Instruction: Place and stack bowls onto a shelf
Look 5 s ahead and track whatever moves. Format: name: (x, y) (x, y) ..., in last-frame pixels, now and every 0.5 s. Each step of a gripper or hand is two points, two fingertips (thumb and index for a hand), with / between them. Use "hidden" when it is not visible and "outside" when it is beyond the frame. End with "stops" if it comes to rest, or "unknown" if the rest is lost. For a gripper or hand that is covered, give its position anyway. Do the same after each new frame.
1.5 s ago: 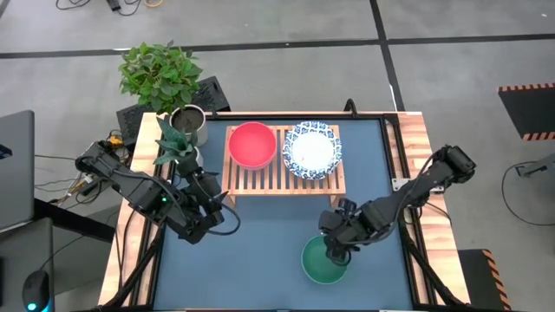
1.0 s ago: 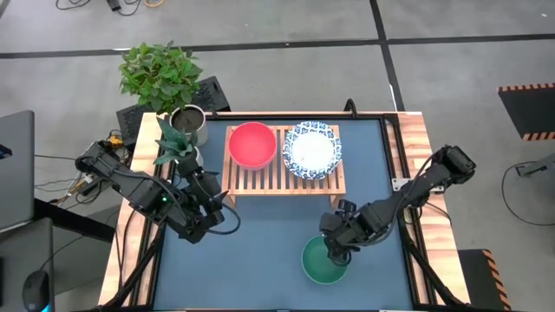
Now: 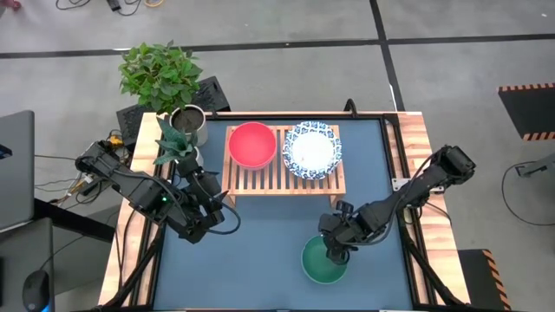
green bowl: (325, 260) (324, 260) (324, 261) (327, 250) (310, 195) (277, 144) (265, 137) (258, 134) (256, 139) stops
blue bowl: hidden hidden (321, 257) (325, 242) (321, 244) stops
robot's right gripper: (326, 239)/(328, 230) (327, 235)/(327, 233) (324, 236)/(324, 236) (327, 228)/(327, 227) (310, 173)/(310, 171) (279, 121)/(279, 120) (258, 110)/(258, 109) (259, 114)/(259, 112) (260, 119)/(261, 115) (253, 114)/(254, 105) (247, 120)/(247, 113)

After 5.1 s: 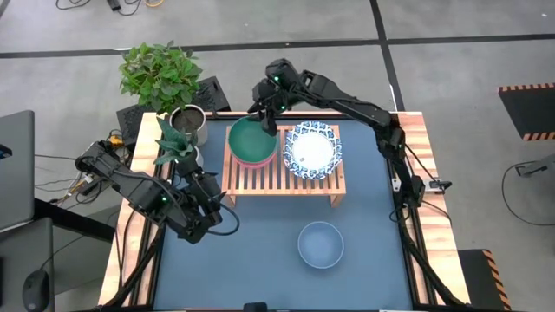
blue bowl: (321, 244) (321, 244) (321, 244) (321, 244) (321, 244) (321, 244) (321, 244) (322, 246) (326, 253) (315, 240) (292, 178)
robot's right gripper: (247, 121)/(247, 114) (242, 114)/(242, 106) (229, 123)/(229, 117) (240, 121)/(240, 114) (310, 144)/(311, 137) (338, 190)/(340, 182) (345, 232)/(352, 221) (335, 234)/(341, 225) (336, 236)/(336, 235) (320, 223)/(320, 222) (296, 148)/(296, 147)

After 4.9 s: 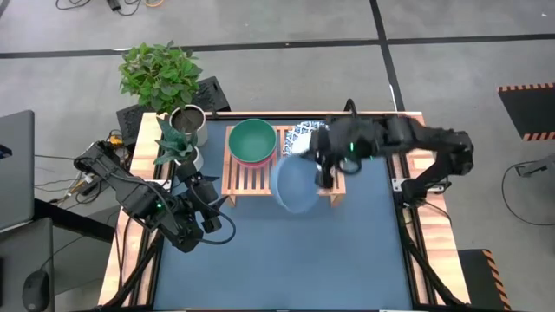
blue bowl: (296, 184) (276, 156) (257, 129) (258, 127) (261, 131) (258, 133) (255, 136) stops
robot's left gripper: (221, 179)/(229, 196) (221, 179)/(229, 195) (221, 179)/(229, 195) (221, 179)/(229, 195) (221, 179)/(229, 195) (221, 179)/(229, 195) (220, 174)/(229, 190) (219, 165)/(229, 181) (202, 155)/(210, 172) (197, 168)/(194, 186) (195, 171)/(191, 186)
robot's right gripper: (301, 162)/(301, 161) (283, 105)/(283, 104) (264, 107)/(264, 106) (265, 108)/(266, 107) (265, 110)/(266, 108) (264, 112)/(266, 106) (260, 100)/(261, 92) (352, 104)/(350, 94) (372, 154)/(369, 144) (376, 163)/(372, 155) (366, 174)/(363, 167)

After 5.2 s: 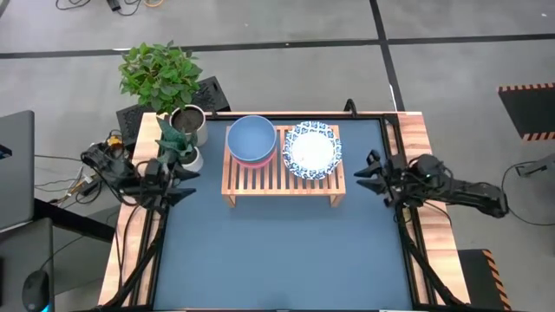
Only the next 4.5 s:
human hand: outside outside outside outside (34, 284)/(53, 272) (30, 285)/(47, 272) (23, 285)/(38, 273) stops
robot's left gripper: (199, 176)/(196, 190) (210, 188)/(207, 202) (213, 201)/(208, 215) stops
robot's right gripper: (357, 181)/(355, 174) (353, 198)/(350, 191) (351, 200)/(348, 194) stops

